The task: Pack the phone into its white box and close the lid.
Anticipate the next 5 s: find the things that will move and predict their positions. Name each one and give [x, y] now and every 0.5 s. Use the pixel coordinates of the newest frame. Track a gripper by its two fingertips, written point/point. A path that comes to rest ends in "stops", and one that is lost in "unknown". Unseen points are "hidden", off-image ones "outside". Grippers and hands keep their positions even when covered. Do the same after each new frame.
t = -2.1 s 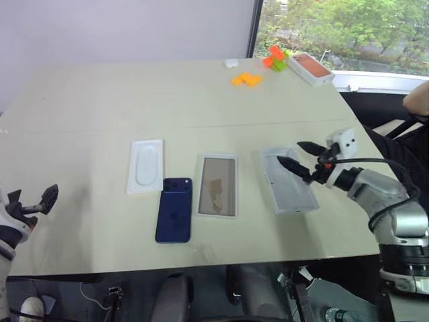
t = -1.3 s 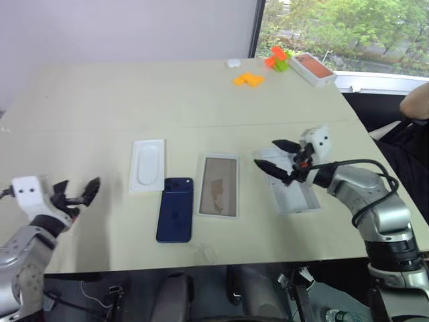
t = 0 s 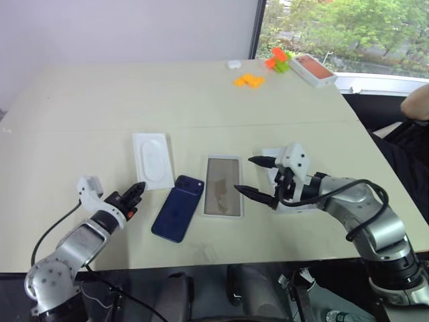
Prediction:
white insert tray: [153, 162] [153, 158] [212, 170] [214, 179] [220, 179] [221, 184] [221, 187] stops
left gripper: [145, 182]/[142, 187] [145, 180]/[142, 184] [196, 192]/[193, 196] [199, 196]/[196, 200] [205, 196]/[202, 200] [209, 197]/[205, 201] [210, 199]/[204, 199] [178, 183]/[164, 178] [169, 196]/[152, 184] [176, 211]/[160, 195] [180, 215]/[164, 198]
right gripper: [234, 186]/[248, 159] [237, 189]/[250, 161] [249, 191]/[261, 162] [251, 190]/[264, 161] [251, 189]/[263, 160] [249, 190]/[261, 160] [247, 189]/[257, 160] [234, 176]/[240, 162] [225, 170]/[228, 166] [221, 171]/[223, 167] [216, 171]/[219, 166]

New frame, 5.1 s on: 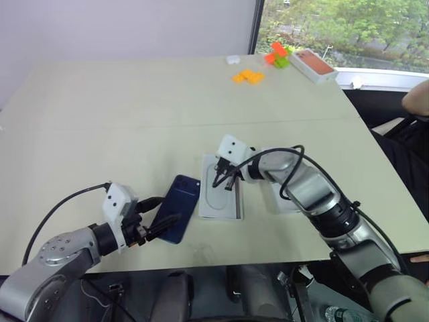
white insert tray: [219, 187] [222, 187] [225, 187] [226, 187] [225, 187] [225, 187] stops
left gripper: [181, 215]/[165, 199] [180, 214]/[164, 198] [178, 212]/[162, 197] [171, 203]/[152, 192] [158, 195]/[138, 192] [156, 202]/[141, 203] [162, 208]/[153, 209] [169, 212]/[159, 215] [175, 215]/[164, 219] [177, 214]/[169, 218] [177, 212]/[170, 216]
right gripper: [215, 170]/[218, 166] [222, 170]/[225, 166] [228, 169]/[231, 166] [229, 171]/[232, 169] [213, 183]/[215, 181] [195, 198]/[197, 195] [194, 205]/[196, 202] [188, 211]/[190, 207] [188, 210]/[190, 206] [191, 208]/[193, 204] [191, 208]/[193, 204]

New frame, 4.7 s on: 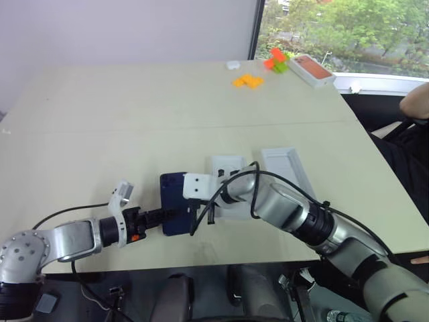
white insert tray: [229, 188] [228, 188] [228, 187] [227, 187] [233, 187] [237, 187] [239, 188] stops
dark blue phone: [178, 204] [177, 203] [177, 203] [174, 202] [174, 186] [225, 174] [231, 180] [237, 185] [239, 188] stops
white box base with brown interior: [229, 188] [228, 188] [228, 188] [227, 187] [233, 187] [237, 188] [239, 188] stops
white box lid with blue phone picture: [290, 180] [290, 180] [289, 179] [289, 178] [296, 180] [298, 180] stops
left gripper: [178, 213]/[170, 217] [176, 212]/[170, 216] [174, 212]/[170, 216] [172, 211]/[168, 215] [171, 196]/[168, 200] [220, 182]/[217, 187] [225, 188]/[222, 192] [230, 192]/[228, 195] [233, 193]/[229, 196] [234, 189]/[225, 191] [209, 180]/[199, 178]
right gripper: [191, 208]/[193, 204] [191, 207]/[193, 203] [191, 207]/[193, 203] [189, 206]/[191, 202] [219, 178]/[222, 176] [257, 177]/[260, 175] [258, 179]/[261, 177] [260, 180]/[262, 178] [264, 186]/[266, 184] [265, 186]/[267, 184] [260, 182]/[263, 180]

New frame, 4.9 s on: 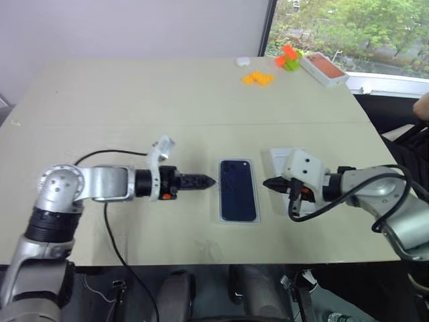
white insert tray: [238, 191] [240, 191] [238, 191] [237, 191] [235, 191] [235, 191] [233, 191] [231, 191] [229, 191] [226, 190] [226, 190]
dark blue phone: [237, 191] [239, 191] [238, 191] [236, 191] [235, 191] [234, 191] [233, 191] [231, 191] [229, 191] [226, 190] [225, 190]
white box base with brown interior: [238, 191] [240, 191] [238, 191] [237, 191] [235, 191] [235, 191] [233, 191] [231, 191] [229, 191] [226, 191] [226, 191]
white box lid with blue phone picture: [300, 181] [301, 181] [299, 181] [298, 181] [296, 180] [298, 176] [267, 154] [221, 149] [197, 173] [195, 171] [199, 162]
left gripper: [216, 182]/[207, 182] [184, 172]/[166, 162] [189, 183]/[172, 169] [194, 193]/[178, 176] [201, 206]/[188, 183] [207, 211]/[195, 186] [197, 203]/[184, 181] [176, 190]/[161, 170] [173, 186]/[160, 166] [193, 186]/[181, 164] [204, 184]/[191, 162]
right gripper: [263, 184]/[265, 182] [251, 175]/[254, 172] [258, 179]/[266, 172] [266, 182]/[277, 172] [270, 183]/[286, 172] [273, 179]/[280, 174] [252, 155]/[257, 154] [217, 142]/[222, 145] [196, 156]/[201, 165] [210, 152]/[214, 161] [225, 145]/[230, 147]

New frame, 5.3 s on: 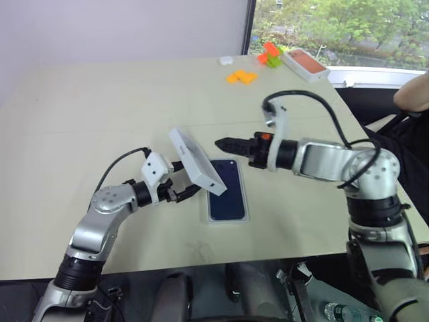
white box lid with blue phone picture: [197, 162] [196, 162] [189, 158] [185, 158] [188, 162] [201, 163] [214, 166] [217, 171] [219, 171] [222, 172] [226, 174]
left gripper: [203, 184]/[190, 163] [201, 186]/[188, 164] [202, 186]/[187, 165] [187, 181]/[170, 162] [166, 174]/[149, 157] [185, 174]/[170, 156] [198, 172]/[183, 155] [192, 169]/[179, 157] [190, 177]/[184, 171] [202, 180]/[197, 173] [206, 185]/[201, 178]
right gripper: [214, 142]/[220, 145] [191, 168]/[200, 171] [186, 174]/[192, 175] [184, 170]/[190, 173] [187, 168]/[192, 174] [201, 167]/[206, 171] [222, 169]/[230, 168] [245, 167]/[255, 160] [244, 162]/[248, 159] [242, 164]/[245, 161] [243, 169]/[246, 165]

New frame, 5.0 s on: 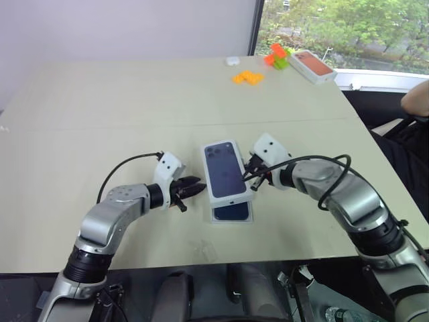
white box lid with blue phone picture: [227, 174] [228, 181] [229, 188] [235, 190] [230, 187] [230, 187] [231, 187] [232, 187] [234, 187] [233, 188] [230, 188]
left gripper: [206, 185]/[201, 178] [207, 192]/[202, 184] [207, 196]/[202, 189] [213, 201]/[208, 194] [208, 193]/[203, 186] [209, 193]/[204, 185] [209, 193]/[205, 186] [210, 194]/[205, 187] [211, 194]/[206, 187] [210, 190]/[205, 184] [210, 185]/[205, 178]
right gripper: [243, 169]/[246, 166] [247, 179]/[250, 177] [250, 190]/[252, 188] [255, 191]/[258, 189] [251, 192]/[253, 190] [251, 192]/[254, 190] [252, 191]/[255, 189] [253, 190]/[255, 188] [255, 189]/[257, 187] [254, 189]/[257, 187] [251, 190]/[253, 188]

